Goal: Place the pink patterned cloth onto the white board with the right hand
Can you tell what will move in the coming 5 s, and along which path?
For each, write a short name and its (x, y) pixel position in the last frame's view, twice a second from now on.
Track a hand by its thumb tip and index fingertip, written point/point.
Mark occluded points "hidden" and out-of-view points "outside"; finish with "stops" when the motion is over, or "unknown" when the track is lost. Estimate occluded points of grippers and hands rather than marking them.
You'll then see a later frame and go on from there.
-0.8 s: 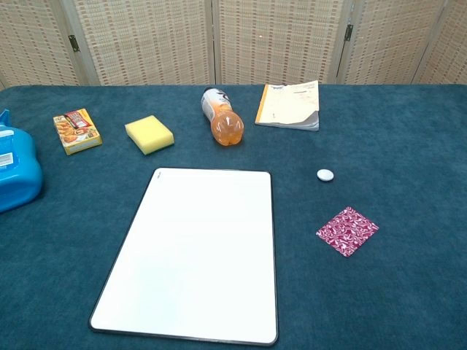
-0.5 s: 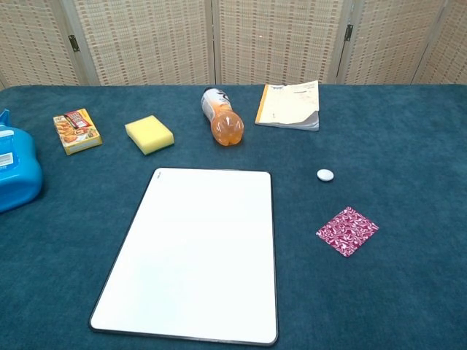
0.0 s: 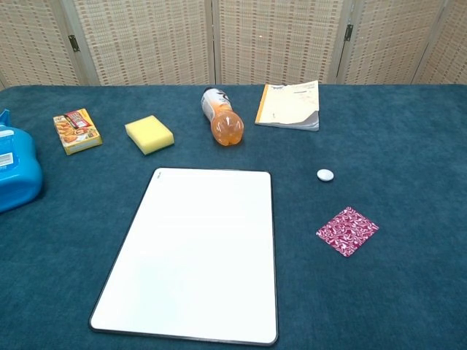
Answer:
pink patterned cloth: (347, 231) (347, 231) (347, 231) (348, 232) (348, 232) (349, 229) (311, 213) (250, 206) (224, 213) (223, 217) (223, 217)
right robot hand: outside (436, 217)/(395, 176) (371, 235)/(333, 202) (367, 240)/(333, 212) (364, 244)/(332, 219) (363, 242)/(333, 216) (327, 225)/(297, 198) (266, 218)/(237, 193) (267, 198)/(236, 166) (336, 170)/(309, 143) (359, 176)/(339, 154)

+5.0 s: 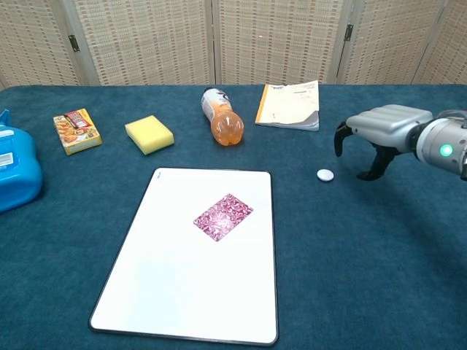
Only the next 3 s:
white round magnet: (325, 175) (325, 175) (325, 175) (322, 175) (293, 179) (242, 197) (229, 209)
right robot hand: (359, 176)/(339, 154) (344, 181)/(328, 163) (332, 185)/(319, 170) (326, 183)/(315, 171) (298, 187)/(285, 174) (249, 206)/(233, 192) (246, 197)/(208, 152)

